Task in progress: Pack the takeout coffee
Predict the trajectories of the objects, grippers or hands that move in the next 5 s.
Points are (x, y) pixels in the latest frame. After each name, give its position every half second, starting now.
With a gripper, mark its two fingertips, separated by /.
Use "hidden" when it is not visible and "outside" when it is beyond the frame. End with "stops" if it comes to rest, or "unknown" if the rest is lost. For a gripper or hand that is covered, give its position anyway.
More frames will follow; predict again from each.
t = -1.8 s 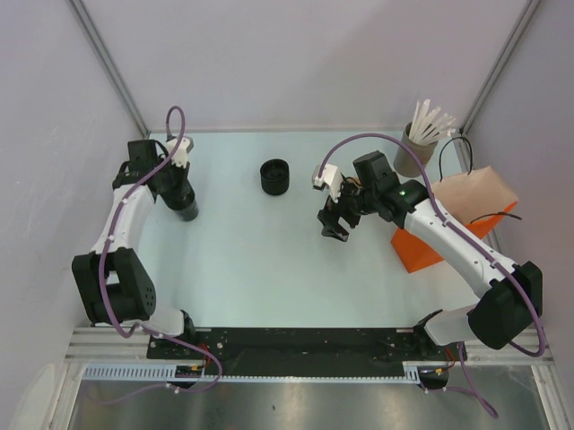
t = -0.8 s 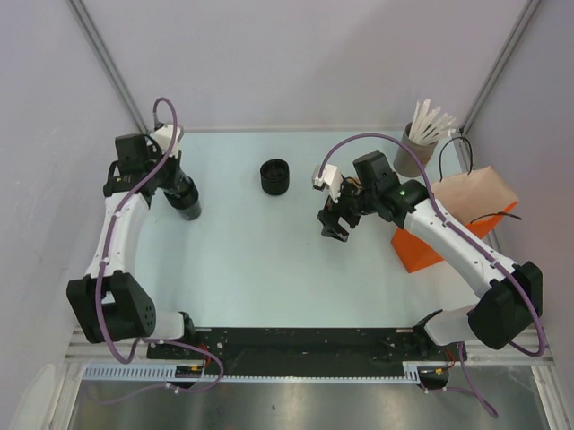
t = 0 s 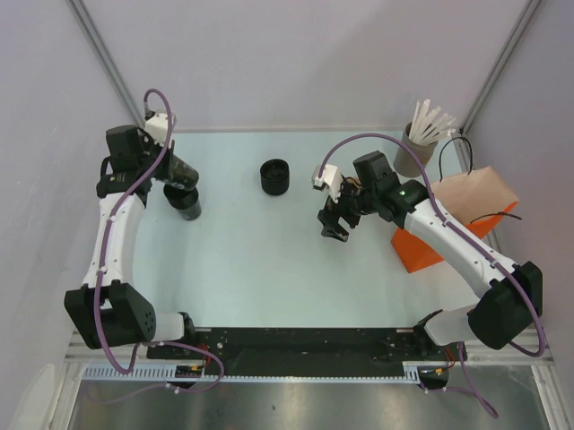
dark coffee cup: (179, 173) (178, 171) (202, 171) (258, 206) (288, 218) (293, 219) (298, 222) (296, 223) (289, 222) (296, 219) (301, 216)
robot's left gripper: (170, 159)/(170, 159) (168, 157)/(168, 157) (195, 156)/(195, 156) (252, 187)/(252, 187) (295, 207)/(295, 207) (304, 209)/(304, 209) (308, 214)/(308, 214) (308, 221)/(308, 221) (303, 202)/(308, 209) (273, 188)/(291, 207) (292, 201)/(304, 214)
robot's right gripper: (323, 233)/(332, 206) (323, 233)/(332, 206) (328, 225)/(339, 199) (343, 212)/(358, 186) (364, 205)/(383, 180) (372, 203)/(391, 178) (373, 204)/(392, 179) (372, 205)/(391, 180) (371, 206)/(390, 181) (369, 207)/(387, 183) (368, 208)/(386, 184)

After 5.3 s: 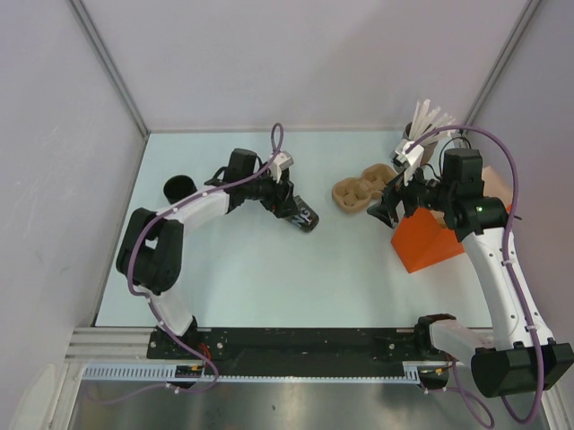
dark coffee cup: (303, 214) (305, 211) (300, 206) (291, 199) (285, 208) (280, 221) stops
robot's left gripper: (288, 198)/(301, 211) (289, 204)/(301, 215) (299, 207)/(299, 207) (288, 200)/(288, 200) (281, 223)/(281, 223) (280, 231)/(281, 234) (276, 216)/(287, 240) (215, 168)/(242, 189) (191, 193)/(220, 209) stops
robot's right gripper: (368, 209)/(386, 185) (368, 209)/(386, 185) (368, 209)/(386, 186) (368, 210)/(386, 187) (368, 211)/(386, 187) (368, 212)/(386, 187) (368, 212)/(385, 187) (323, 197)/(340, 172) (281, 144)/(302, 133) (283, 166)/(300, 159) (280, 165)/(295, 159)

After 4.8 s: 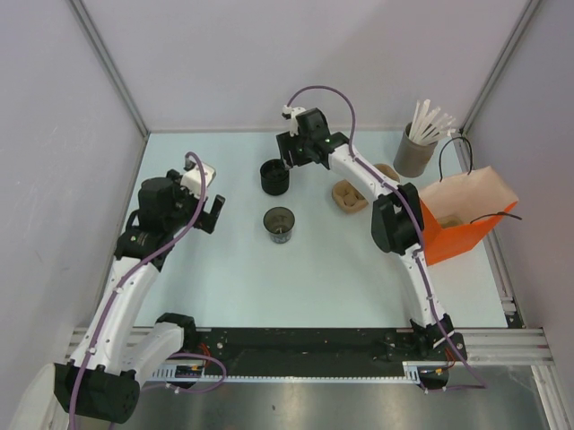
black cup lid: (274, 170) (275, 170) (275, 171) (275, 170) (274, 168) (272, 159) (283, 167) (295, 182) (292, 277) hidden hidden
robot's left gripper: (189, 193)/(218, 209) (190, 195)/(220, 211) (190, 195)/(220, 211) (191, 195)/(220, 210) (192, 196)/(221, 211) (194, 184)/(222, 203) (219, 155)/(237, 185) (252, 169)/(256, 206) (271, 181)/(267, 220) (266, 195)/(263, 234) (255, 227)/(255, 261)
robot's right gripper: (282, 164)/(298, 158) (280, 168)/(292, 163) (286, 166)/(289, 164) (286, 166)/(286, 166) (284, 162)/(284, 162) (283, 157)/(283, 157) (292, 151)/(292, 151) (294, 177)/(294, 177) (300, 178)/(300, 177) (317, 203)/(318, 196) (332, 266)/(328, 244)

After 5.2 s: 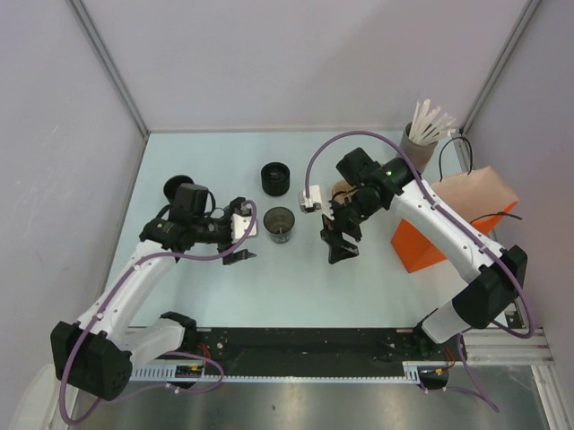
robot's left gripper: (255, 220)/(256, 254) (248, 211)/(255, 243) (244, 201)/(254, 234) (244, 197)/(254, 230) (243, 196)/(254, 229) (243, 194)/(255, 226) (239, 190)/(253, 221) (229, 189)/(247, 218) (225, 188)/(244, 217) stops
robot's right gripper: (330, 261)/(326, 238) (329, 249)/(328, 223) (331, 244)/(331, 215) (330, 241)/(331, 212) (329, 239)/(331, 209) (328, 237)/(331, 208) (311, 202)/(325, 177) (283, 165)/(303, 153) (282, 161)/(297, 154) (285, 168)/(294, 163) (283, 170)/(288, 167)

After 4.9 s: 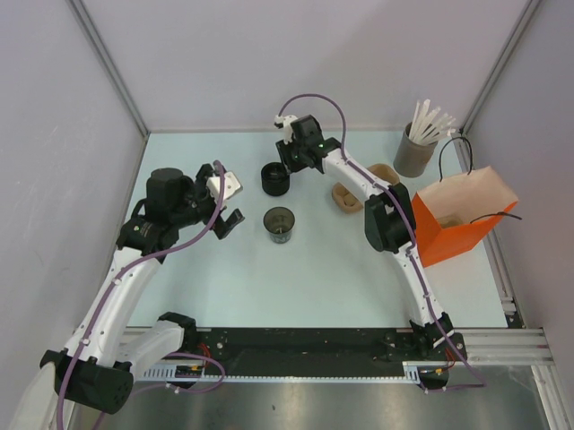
black cup lid: (275, 173) (274, 175) (274, 173) (273, 171) (273, 165) (274, 158) (281, 147) (290, 168) (293, 175) stops
robot's left gripper: (225, 188)/(244, 216) (225, 187)/(244, 215) (226, 187)/(244, 216) (226, 187)/(245, 216) (226, 187)/(245, 216) (226, 188)/(245, 216) (231, 182)/(247, 213) (248, 168)/(254, 205) (278, 177)/(271, 211) (302, 178)/(293, 207) (301, 185)/(298, 196)
robot's right gripper: (283, 169)/(290, 166) (284, 169)/(286, 168) (285, 167)/(285, 167) (284, 166)/(284, 166) (283, 162)/(283, 162) (284, 154)/(284, 154) (291, 142)/(291, 142) (298, 161)/(298, 161) (302, 172)/(302, 172) stops

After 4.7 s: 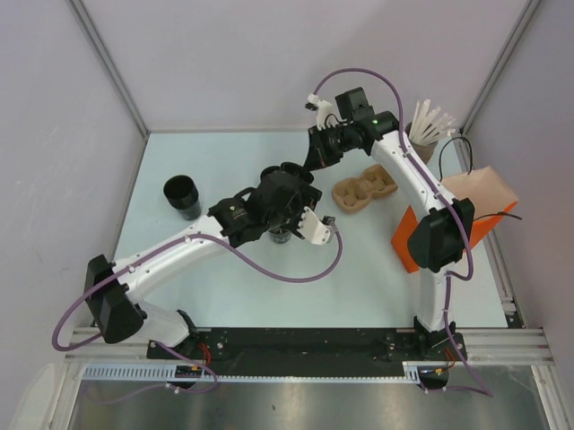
black cup lid: (297, 174) (296, 177) (286, 180) (281, 177) (293, 172) (293, 174) (293, 175) (292, 175) (291, 175) (291, 175) (288, 180)
robot's left gripper: (302, 180)/(294, 205) (300, 189)/(299, 192) (297, 196)/(297, 196) (280, 175)/(280, 175) (290, 165)/(290, 165) (285, 160)/(285, 160) (286, 163)/(286, 163) (287, 161)/(287, 161) (286, 161)/(286, 161) (278, 160)/(282, 157) (206, 123)/(223, 123)
robot's right gripper: (305, 169)/(305, 169) (305, 172)/(305, 172) (314, 155)/(322, 151) (348, 169)/(359, 154) (323, 196)/(329, 174) (304, 208)/(308, 186) (293, 200)/(297, 179) (293, 195)/(297, 178) (293, 184)/(294, 180) (292, 181)/(292, 181) (295, 188)/(295, 188)

